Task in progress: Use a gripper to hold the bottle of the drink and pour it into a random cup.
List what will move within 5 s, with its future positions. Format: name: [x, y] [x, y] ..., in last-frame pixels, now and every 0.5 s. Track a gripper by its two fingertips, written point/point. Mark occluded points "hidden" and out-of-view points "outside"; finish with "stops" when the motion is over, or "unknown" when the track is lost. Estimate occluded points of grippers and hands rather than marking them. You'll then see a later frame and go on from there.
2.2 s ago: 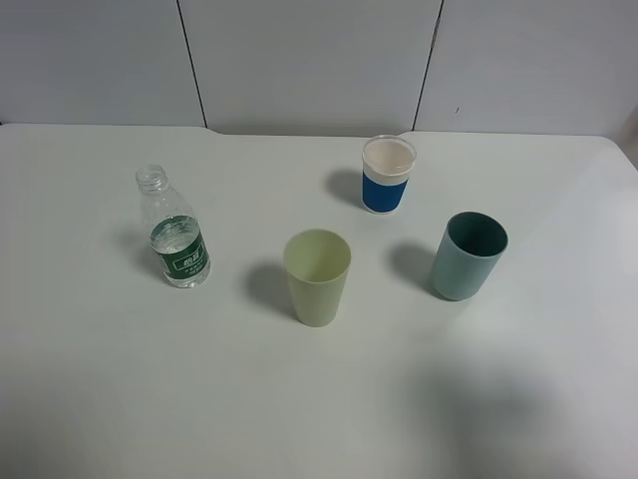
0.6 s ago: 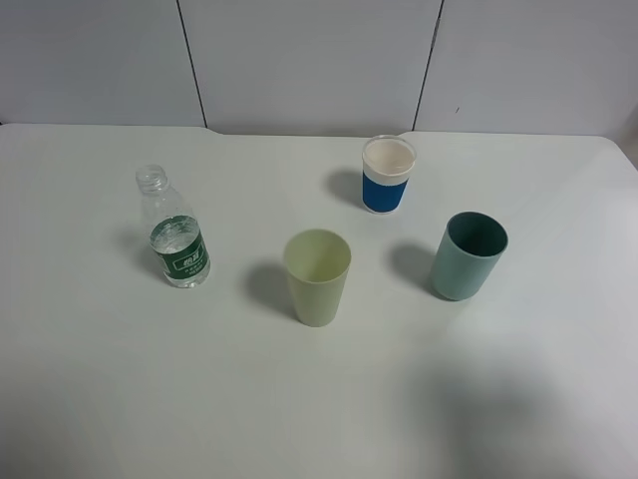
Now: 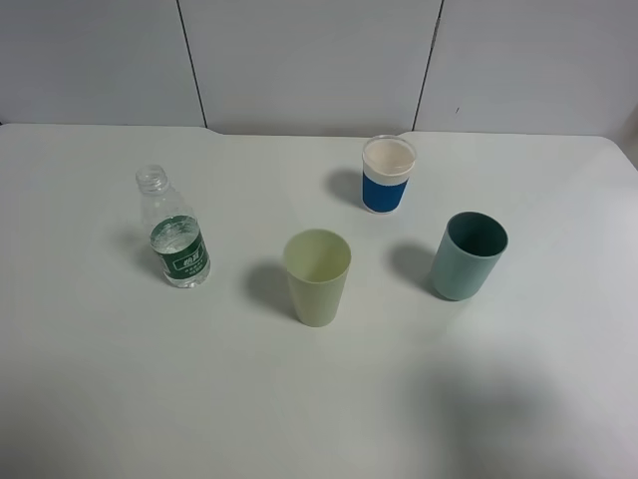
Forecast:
black robot gripper: outside outside outside outside outside outside [89, 323]/[22, 281] [109, 322]/[45, 279] [122, 296]/[63, 255] [136, 285]/[80, 244] [162, 287]/[107, 245]

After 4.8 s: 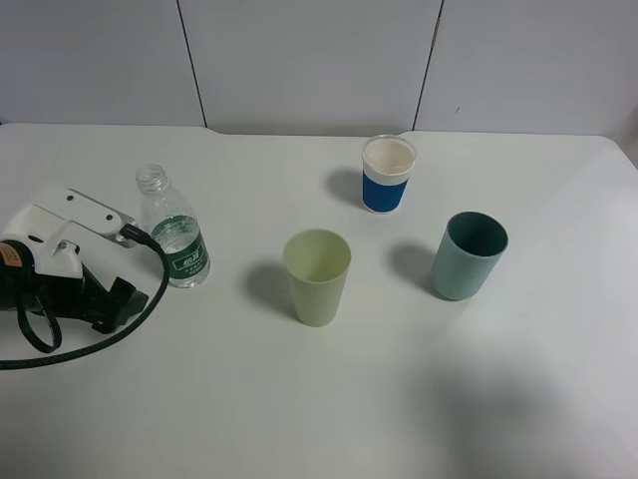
clear plastic bottle with green label: [173, 230] [173, 230] [173, 230] [176, 230] [181, 230] [168, 218] [144, 199] [129, 179] [133, 163] [141, 163] [157, 164]
black robot gripper: [147, 297]/[94, 253] [185, 272]/[128, 232] [221, 255]/[158, 222] [226, 250]/[167, 223] [214, 246]/[172, 228] [200, 232]/[159, 216] [179, 215]/[136, 199] [164, 199]/[120, 181] [169, 184]/[124, 166] [177, 188]/[132, 166] [190, 191]/[147, 162]

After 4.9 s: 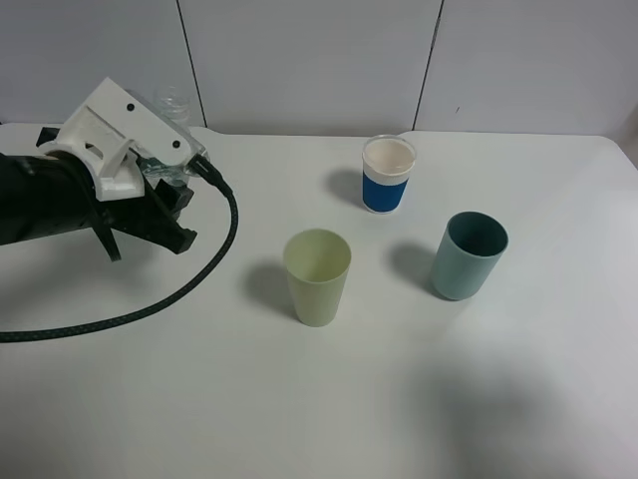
clear plastic bottle with green label: [155, 166] [163, 160] [175, 168] [187, 179] [198, 193] [204, 199] [208, 197] [212, 195] [222, 194] [225, 193] [222, 181]
black robot gripper: [190, 194]/[146, 166] [188, 185]/[150, 153] [199, 195]/[165, 157] [207, 211]/[179, 164] [216, 229]/[191, 172] [222, 235]/[199, 173] [224, 235]/[204, 168] [226, 234]/[208, 165] [233, 234]/[219, 164] [230, 234]/[224, 163] [226, 223]/[222, 151]

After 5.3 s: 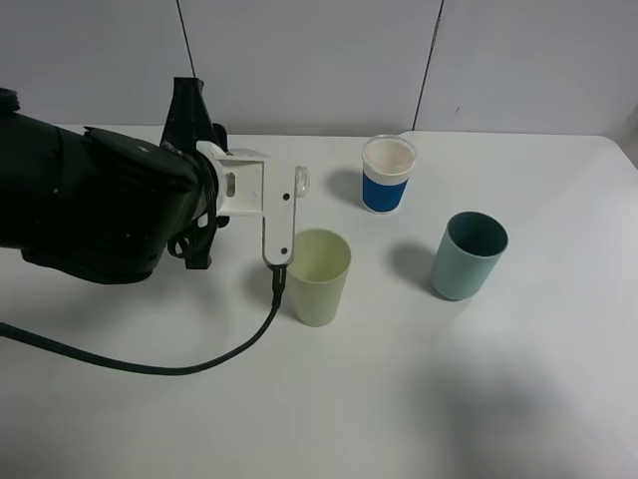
clear plastic bottle with green label: [219, 173] [213, 169] [211, 168] [218, 167] [225, 167] [225, 166] [223, 165] [222, 165] [221, 163] [217, 160] [216, 158]
black robot gripper: [224, 216]/[220, 143] [217, 212]/[215, 139] [213, 211]/[215, 138] [217, 209]/[224, 137] [220, 207]/[232, 137] [220, 206]/[234, 136] [218, 205]/[233, 135] [217, 205]/[233, 135] [216, 203]/[232, 133] [211, 200]/[230, 130] [209, 198]/[231, 128]

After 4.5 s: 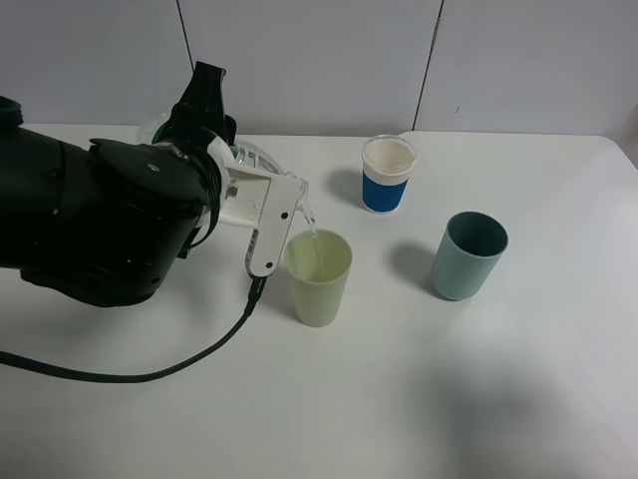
clear plastic bottle with green label: [217, 160] [216, 158] [216, 156] [216, 155] [215, 153] [213, 152] [213, 151] [214, 149] [215, 146] [215, 141] [215, 139]
black robot gripper: [211, 200]/[230, 130] [208, 198]/[231, 128] [208, 196]/[231, 126] [207, 195]/[231, 125] [206, 193]/[231, 124] [203, 191]/[230, 122] [203, 191]/[230, 122] [203, 188]/[232, 120] [202, 185]/[234, 117] [202, 180]/[235, 112] [201, 178]/[235, 110]

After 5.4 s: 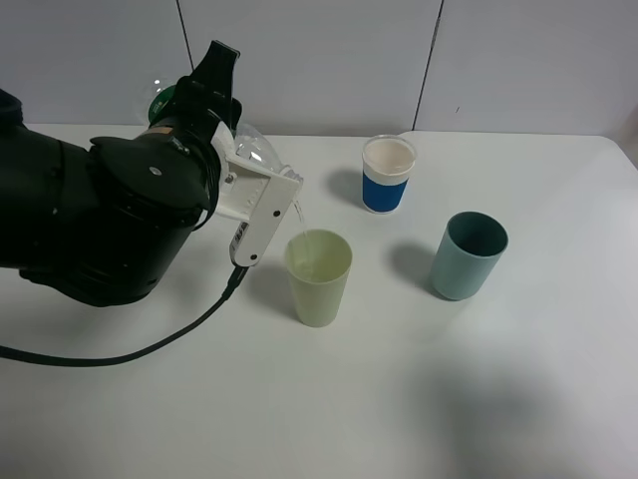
clear plastic bottle with green label: [215, 138] [216, 134] [218, 131] [220, 125] [223, 120] [224, 115] [225, 114] [229, 122] [254, 103] [289, 58] [304, 40]
black robot gripper: [201, 177]/[235, 109] [200, 173]/[237, 105] [202, 170]/[239, 102] [203, 164]/[243, 97] [205, 158]/[247, 92] [205, 153]/[249, 87] [206, 153]/[249, 87] [216, 163]/[243, 90] [258, 149]/[241, 72] [312, 96]/[264, 42] [349, 60]/[287, 28]

